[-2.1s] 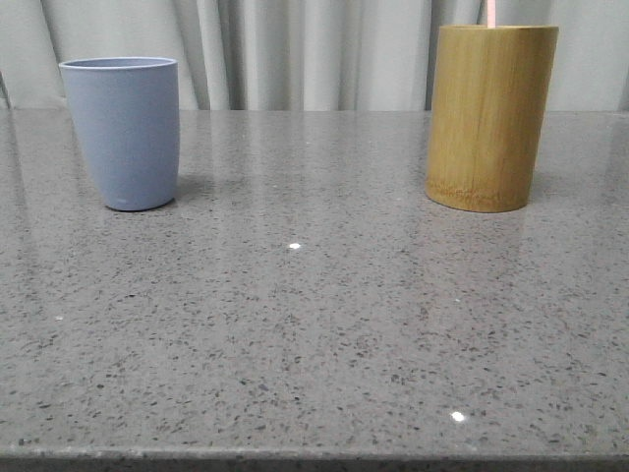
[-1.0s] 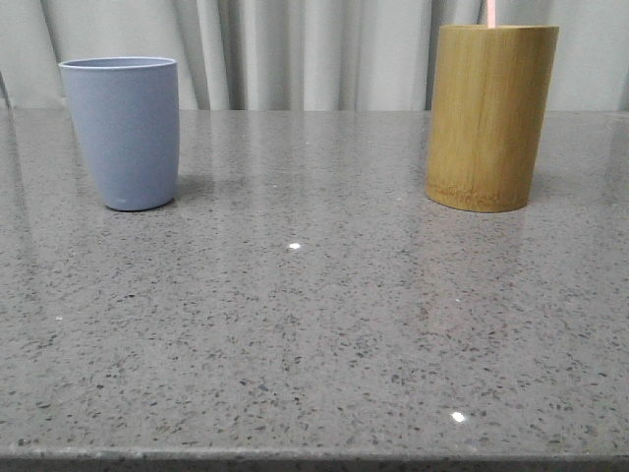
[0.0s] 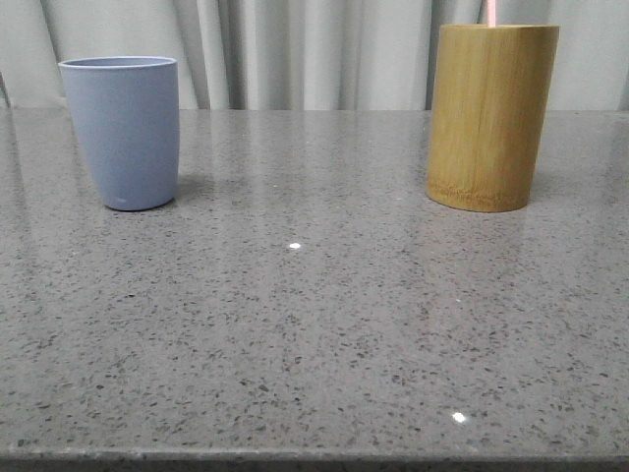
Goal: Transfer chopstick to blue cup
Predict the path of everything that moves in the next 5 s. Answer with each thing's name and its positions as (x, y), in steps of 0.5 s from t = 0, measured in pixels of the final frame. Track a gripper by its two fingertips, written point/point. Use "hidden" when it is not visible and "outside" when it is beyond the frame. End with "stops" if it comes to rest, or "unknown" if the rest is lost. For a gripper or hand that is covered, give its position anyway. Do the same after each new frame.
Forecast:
blue cup: (125, 132) (125, 132) (125, 132) (125, 132) (125, 132) (124, 131) (140, 122) (227, 98) (279, 121) (289, 126) (289, 126)
black gripper: outside outside outside outside (54, 74)/(110, 67) (60, 106)/(107, 97) (79, 98)/(99, 90) (171, 82)/(192, 74) (221, 98)/(253, 89) outside outside

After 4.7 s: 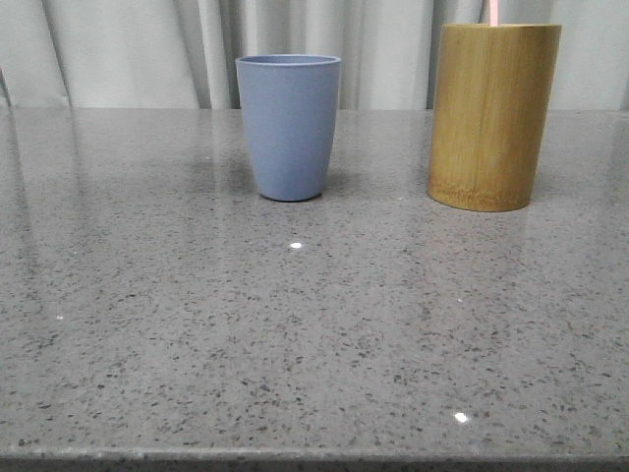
pink chopstick: (490, 61) (490, 61) (492, 60) (493, 60) (496, 52) (500, 29) hidden (290, 24) (285, 49) (278, 61) (278, 61)

